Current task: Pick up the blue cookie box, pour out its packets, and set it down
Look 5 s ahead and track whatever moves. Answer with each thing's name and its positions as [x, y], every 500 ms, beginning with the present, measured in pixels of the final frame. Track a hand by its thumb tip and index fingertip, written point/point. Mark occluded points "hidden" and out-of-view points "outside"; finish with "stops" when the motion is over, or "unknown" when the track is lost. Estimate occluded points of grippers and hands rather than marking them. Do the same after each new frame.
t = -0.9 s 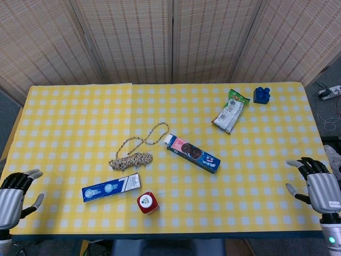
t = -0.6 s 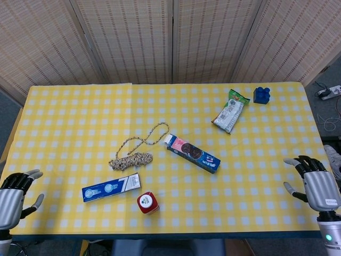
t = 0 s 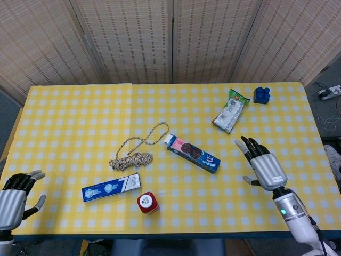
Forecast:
blue cookie box: [193, 154] [193, 154] [193, 154] [192, 151] [193, 150] [194, 150] [193, 145] [193, 131] [181, 144] [177, 157] [189, 162]
right hand: [244, 178]/[235, 141] [218, 173]/[207, 139] [202, 171]/[191, 139] [205, 164]/[198, 131] [211, 158]/[208, 140] [212, 158]/[209, 140] [207, 151]/[201, 133] [208, 140]/[203, 119] [199, 151]/[194, 132] [194, 163]/[189, 146] [212, 163]/[208, 130]

